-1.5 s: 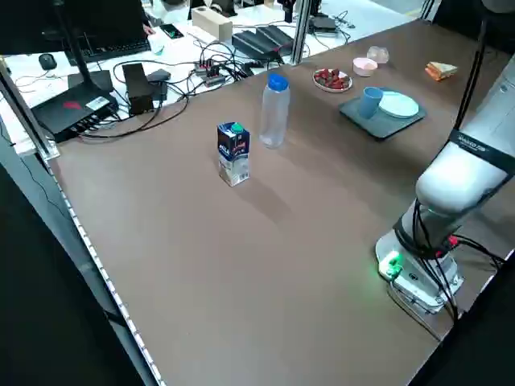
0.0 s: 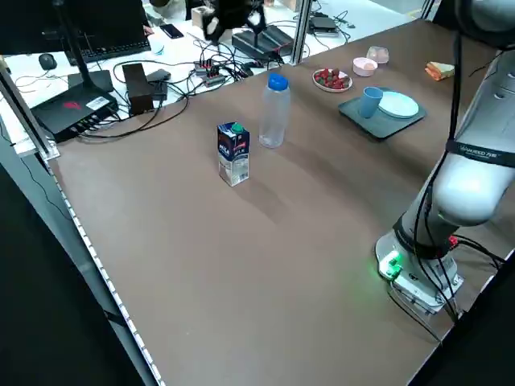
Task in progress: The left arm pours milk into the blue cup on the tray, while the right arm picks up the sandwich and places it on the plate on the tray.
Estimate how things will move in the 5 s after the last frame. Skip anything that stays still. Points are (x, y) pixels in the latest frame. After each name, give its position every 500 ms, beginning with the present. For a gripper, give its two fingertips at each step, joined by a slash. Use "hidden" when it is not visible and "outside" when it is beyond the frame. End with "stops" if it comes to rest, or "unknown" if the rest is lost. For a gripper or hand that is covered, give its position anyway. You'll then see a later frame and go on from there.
blue and white milk carton: (233, 154) (233, 154) (233, 154) (233, 154) (233, 154) (233, 154) (233, 154) (233, 154) (233, 154) (232, 151) (245, 123)
left gripper: (214, 43)/(257, 34) (202, 63)/(240, 68) (190, 83)/(222, 101) (187, 102)/(214, 129) (201, 118)/(227, 144) (215, 133)/(240, 158) (219, 138)/(241, 160) (223, 143)/(242, 160) (226, 147)/(243, 161) (226, 145)/(242, 158) (238, 118)/(252, 132)
right gripper: outside outside outside outside outside outside outside outside (447, 51)/(443, 37) (444, 61)/(441, 48) (442, 62)/(440, 51)

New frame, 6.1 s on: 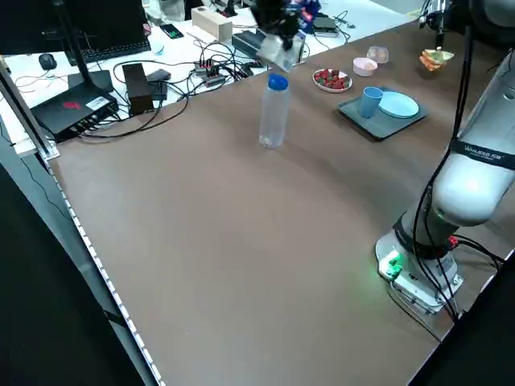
blue and white milk carton: (289, 35) (316, 47) (343, 60) (355, 68) (356, 72) (357, 76) (350, 65) (341, 49) (333, 33) (302, 31) (274, 72)
triangular sandwich: (436, 60) (422, 71) (407, 82) (400, 88) (398, 92) (396, 96) (396, 96) (396, 96) (396, 96) (396, 96) hidden
left gripper: (282, 29)/(289, 45) (311, 40)/(318, 56) (339, 50)/(348, 66) (352, 57)/(361, 74) (354, 62)/(362, 80) (356, 67)/(364, 86) (348, 55)/(357, 74) (338, 40)/(347, 58) (327, 25)/(337, 42) (296, 23)/(304, 38) (267, 64)/(278, 79)
right gripper: (438, 55)/(437, 47) (422, 67)/(423, 59) (406, 79)/(408, 71) (402, 76)/(404, 67) (406, 64)/(407, 53) (410, 52)/(411, 39) outside outside outside outside outside

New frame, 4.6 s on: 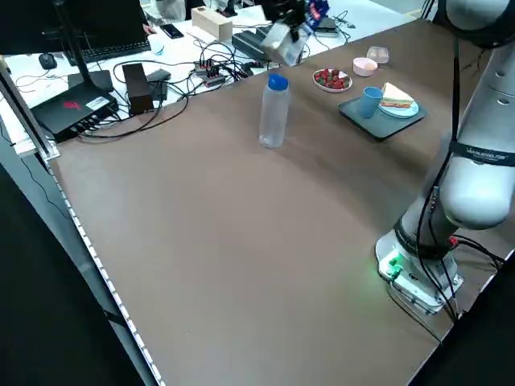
blue and white milk carton: (295, 31) (269, 82) (243, 134) (245, 141) (248, 148) (249, 153) stops
left gripper: (289, 23)/(296, 38) (262, 74)/(273, 89) (235, 126)/(250, 141) (237, 133)/(253, 149) (240, 141)/(256, 156) (237, 144)/(254, 162) (222, 141)/(242, 165) (220, 113)/(241, 136) (232, 57)/(253, 72) (254, 46)/(282, 52) (273, 40)/(307, 39)

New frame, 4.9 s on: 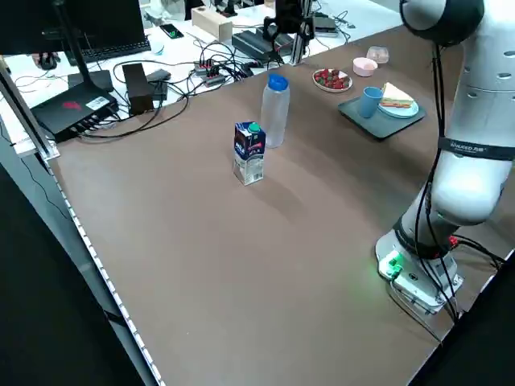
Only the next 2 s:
left gripper: (270, 43)/(306, 42) (279, 34)/(309, 33) (287, 26)/(313, 24) (291, 17)/(314, 14) (291, 11)/(315, 8)

